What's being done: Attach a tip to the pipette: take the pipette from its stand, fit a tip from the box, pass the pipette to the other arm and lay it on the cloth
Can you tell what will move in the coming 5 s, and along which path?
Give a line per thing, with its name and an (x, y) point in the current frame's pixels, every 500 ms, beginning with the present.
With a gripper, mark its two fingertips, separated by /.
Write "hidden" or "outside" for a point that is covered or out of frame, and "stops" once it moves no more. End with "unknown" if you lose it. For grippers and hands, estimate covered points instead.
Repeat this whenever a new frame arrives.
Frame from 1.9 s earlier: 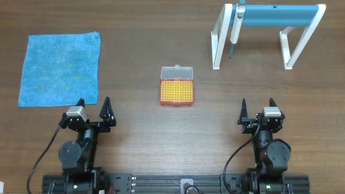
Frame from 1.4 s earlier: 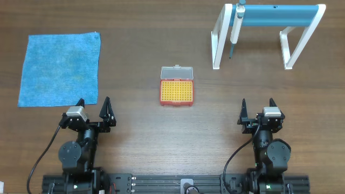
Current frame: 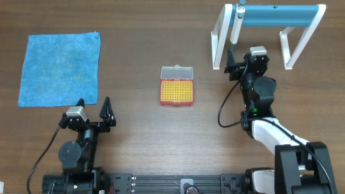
white and blue pipette: (237, 26) (237, 26) (237, 26) (237, 26) (239, 26) (243, 25) (239, 41) (201, 59) (174, 68) (174, 67) (174, 65)
right gripper: (229, 49)/(255, 46) (229, 42)/(253, 39) (229, 34)/(252, 32) (229, 31)/(249, 29) (230, 30)/(246, 29) (235, 28)/(247, 29) (230, 45)/(240, 47) (189, 64)/(204, 64) (165, 77)/(177, 73) (165, 74)/(177, 70) (165, 71)/(177, 68)

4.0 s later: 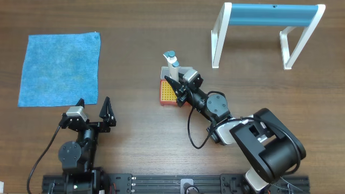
white and blue pipette: (174, 68) (174, 67) (174, 65) (174, 65) (172, 66) (171, 65) (171, 66) (172, 67) (171, 66) (174, 61) (178, 57)
right gripper: (165, 77)/(177, 73) (165, 74)/(177, 70) (165, 71)/(177, 68) (165, 71)/(177, 67) (164, 72)/(176, 68) (163, 72)/(175, 68) (163, 73)/(175, 69) (164, 73)/(176, 69) (163, 72)/(175, 68) (164, 67)/(177, 64) (167, 64)/(180, 61)

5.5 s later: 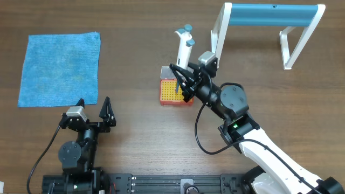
white and blue pipette: (183, 55) (182, 63) (180, 71) (177, 79) (176, 82) (179, 81) (179, 81) (141, 84) (76, 70) (50, 58) (53, 60)
yellow pipette tip: (175, 95) (175, 111) (177, 121) (179, 130) (180, 133) (183, 132) (184, 132) (156, 131) (114, 123) hidden hidden
left gripper: (81, 99)/(107, 97) (101, 87)/(121, 88) (128, 72)/(139, 75) (155, 57)/(157, 62) (183, 71)/(185, 71) (185, 72)/(188, 71) (184, 71)/(187, 70) (141, 68)/(145, 72) (72, 54)/(79, 59) (45, 50)/(54, 49) (49, 53)/(59, 53)
right gripper: (170, 65)/(184, 62) (169, 75)/(179, 73) (168, 83)/(175, 82) (167, 92)/(170, 90) (166, 95)/(169, 94) (169, 94)/(172, 92) (168, 97)/(174, 89) (193, 93)/(197, 87) (215, 94)/(217, 90) (220, 98)/(220, 92) (208, 100)/(208, 94)

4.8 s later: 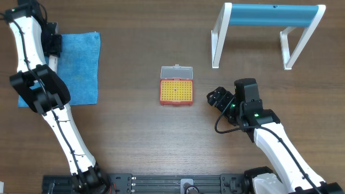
white and blue pipette: (53, 61) (54, 58) (58, 61) (60, 64) (57, 65) stops
left gripper: (49, 54)/(58, 54) (50, 51)/(59, 51) (54, 54)/(63, 55) (54, 55)/(65, 56) (41, 47)/(61, 48) (53, 50)/(82, 52) (67, 72)/(103, 73) (64, 145)/(96, 132) (64, 141)/(93, 124) (61, 110)/(87, 97) (74, 94)/(103, 93)
right gripper: (208, 102)/(208, 96) (208, 98)/(208, 92) (209, 97)/(208, 91) (210, 97)/(209, 90) (210, 96)/(210, 89) (218, 85)/(231, 80) (231, 81)/(257, 79) (248, 114)/(278, 113) (249, 122)/(279, 121) stops

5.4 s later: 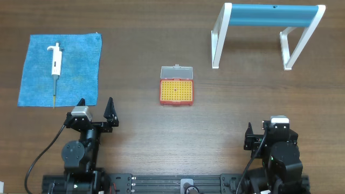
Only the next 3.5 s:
right gripper: (250, 122)/(280, 122) (250, 122)/(280, 122) (247, 112)/(277, 112) (245, 102)/(275, 102) (244, 98)/(274, 99) stops

